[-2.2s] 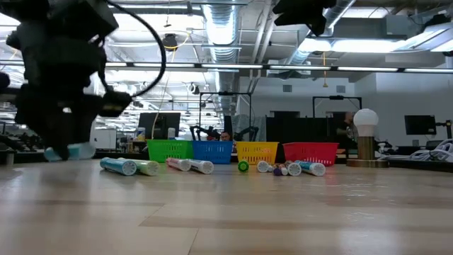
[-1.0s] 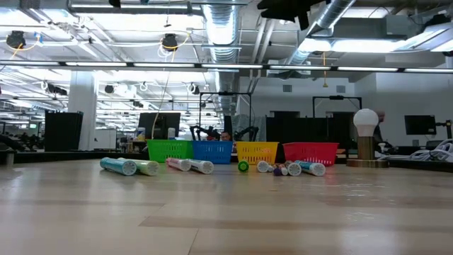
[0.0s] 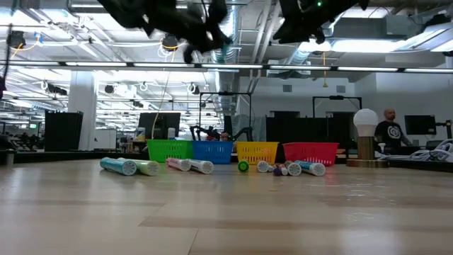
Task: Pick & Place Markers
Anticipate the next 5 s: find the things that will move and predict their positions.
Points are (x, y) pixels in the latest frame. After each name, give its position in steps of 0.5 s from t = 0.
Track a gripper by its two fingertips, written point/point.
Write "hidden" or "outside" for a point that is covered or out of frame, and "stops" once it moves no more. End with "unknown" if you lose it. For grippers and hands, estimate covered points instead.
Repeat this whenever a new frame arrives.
teal highlighter: (225, 50) (248, 87) hidden hidden hidden hidden hidden hidden hidden hidden hidden
yellow highlighter: (138, 166) (138, 166) (138, 166) (138, 166) (138, 166) (138, 166) (138, 166) (138, 166) (144, 166) (139, 166) (149, 166)
robot's left gripper: (229, 46)/(232, 42) (251, 85)/(253, 82) (252, 93)/(256, 87) (253, 91)/(259, 83) (250, 35)/(254, 27) (212, 39)/(214, 33) (152, 115)/(147, 113) (115, 141)/(103, 142) (114, 162)/(100, 166) (124, 157)/(111, 162) (119, 165)/(105, 169)
robot's right gripper: (273, 39)/(278, 42) (284, 46)/(289, 48) (284, 44)/(289, 45) (284, 44)/(289, 45) (282, 44)/(287, 46) (274, 50)/(278, 55) (289, 45)/(289, 52) (292, 35)/(292, 44) stops

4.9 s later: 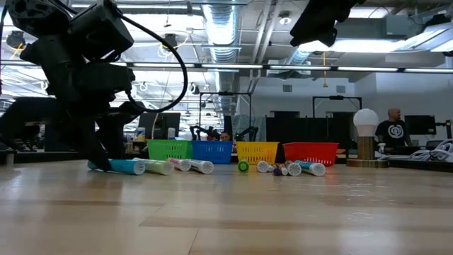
teal highlighter: (116, 166) (105, 166) (96, 155) (180, 76) (228, 73) (248, 94) (249, 111) (253, 117) hidden hidden hidden
yellow highlighter: (151, 166) (136, 166) (147, 166) (136, 166) (144, 166) (138, 166) stops
robot's left gripper: (121, 165)/(108, 169) (106, 183)/(89, 185) (109, 160)/(99, 161) (191, 73)/(192, 72) (234, 70)/(236, 67) (252, 91)/(255, 88) (253, 109)/(256, 106) (254, 104)/(258, 99) (253, 104)/(257, 100) (258, 91)/(262, 88) (225, 70)/(226, 70)
robot's right gripper: (292, 36)/(292, 45) (292, 36)/(292, 45) (286, 30)/(287, 40) outside/(264, 12) outside/(260, 9) outside outside outside outside (259, 2)/(262, 13) (258, 5)/(261, 16)

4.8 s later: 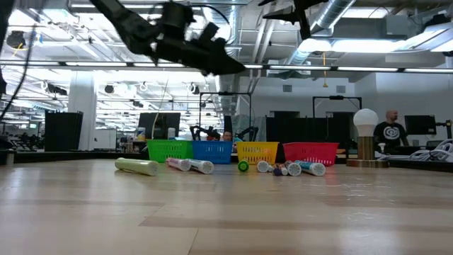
yellow highlighter: (137, 166) (143, 166) (138, 166) (142, 166) (139, 166) (142, 166) (160, 143) (178, 119) (219, 80) (249, 79) (257, 100)
robot's left gripper: (243, 70)/(245, 69) (197, 75)/(195, 75) (136, 108)/(127, 107) (137, 142)/(127, 143) (131, 165)/(121, 167) (127, 175)/(116, 177) (130, 166)/(119, 167) (171, 124)/(165, 126) (213, 73)/(213, 71) (247, 87)/(249, 84) (257, 109)/(261, 106)
robot's right gripper: (258, 6)/(262, 16) (256, 5)/(259, 15) (259, 16)/(263, 27) (258, 7)/(261, 19) (258, 4)/(261, 16) (260, 9)/(263, 21) (264, 17)/(267, 28) (266, 16)/(270, 27) (265, 15)/(269, 26) (265, 14)/(269, 26) (264, 10)/(268, 23)

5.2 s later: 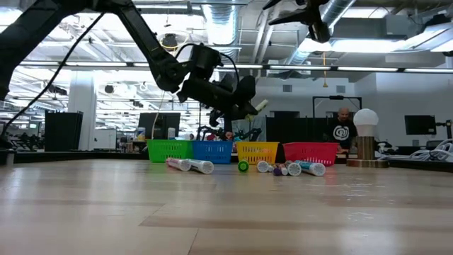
white marker with blue cap: (198, 166) (198, 166) (198, 166) (198, 166) (198, 166) (198, 166) (198, 166) (198, 166) (198, 166) (199, 166) (209, 166)
robot's left gripper: (254, 114)/(258, 112) (254, 117)/(259, 113) (261, 115)/(266, 110) (257, 79)/(261, 75) (241, 75)/(244, 70) (211, 86)/(214, 82) (194, 114)/(192, 113) (177, 131)/(172, 132) (171, 134)/(162, 138) (173, 158)/(163, 163) (177, 160)/(167, 165)
robot's right gripper: (263, 11)/(268, 24) (262, 10)/(267, 23) (263, 3)/(267, 16) (262, 5)/(266, 18) (262, 1)/(266, 15) (262, 3)/(266, 16) (273, 25)/(276, 35) (279, 34)/(283, 43) stops

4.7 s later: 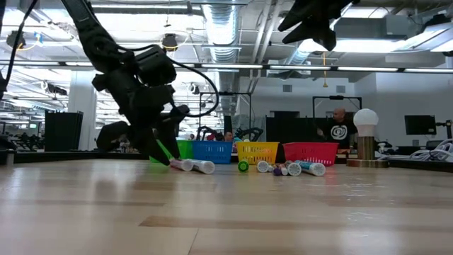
pink marker: (180, 164) (183, 164) (186, 164) (195, 137) (206, 103) (212, 90) (214, 91) (218, 94) (217, 94) (217, 102) (219, 113)
white marker with blue cap: (200, 166) (215, 166) (229, 166) stops
robot's left gripper: (175, 161)/(165, 165) (175, 168)/(165, 172) (174, 168)/(169, 170) (190, 129)/(185, 131) (203, 99)/(202, 100) (206, 90)/(206, 90) (207, 100)/(208, 99) (213, 99)/(214, 97) (213, 98)/(214, 96) (207, 102)/(210, 99) (215, 118)/(218, 115)

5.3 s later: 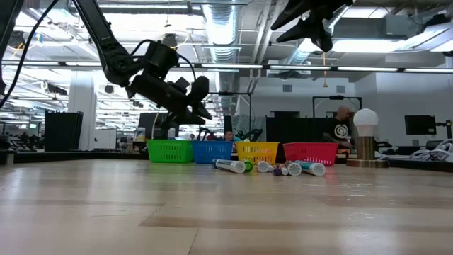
white marker with blue cap: (229, 166) (229, 166) (229, 166) (229, 166) (229, 166) (229, 166) (235, 166) (230, 164) (218, 160) (196, 146) (201, 123)
white marker: (263, 166) (263, 166) (263, 166) (263, 166) (263, 166) (263, 166) (268, 166) stops
thin white marker: (270, 169) (270, 169) (270, 169) (270, 169) (270, 169) (270, 169) (277, 169) (282, 169) stops
thin purple marker: (277, 171) (277, 171) (277, 171) (277, 171) (277, 171) (277, 171) (283, 171) (292, 171) stops
thin orange and white marker: (283, 170) (283, 170) (283, 170) (283, 170) (283, 170) (283, 170) (290, 170) (299, 170) stops
white marker with dark label: (293, 169) (293, 169) (293, 169) (293, 169) (293, 169) (293, 169) (300, 169) (309, 169) stops
turquoise and white marker: (310, 168) (310, 168) (310, 168) (310, 168) (310, 168) (310, 168) (312, 168) (319, 168) stops
robot's left gripper: (207, 122)/(211, 118) (217, 93)/(219, 91) (211, 94)/(209, 97) (219, 131)/(214, 135) (221, 143)/(213, 147) (225, 158)/(214, 165) (224, 172)/(215, 177) (218, 173)/(213, 176) (210, 160)/(204, 162) (187, 147)/(181, 148) (189, 124)/(185, 126)
robot's right gripper: (272, 31)/(276, 41) (279, 40)/(283, 49) (314, 69)/(314, 74) (322, 64)/(319, 69) (321, 62)/(319, 68) (321, 63)/(320, 69) (321, 63)/(319, 68) (321, 62)/(319, 68) (319, 61)/(317, 67) (313, 57)/(312, 63) (310, 55)/(310, 62)

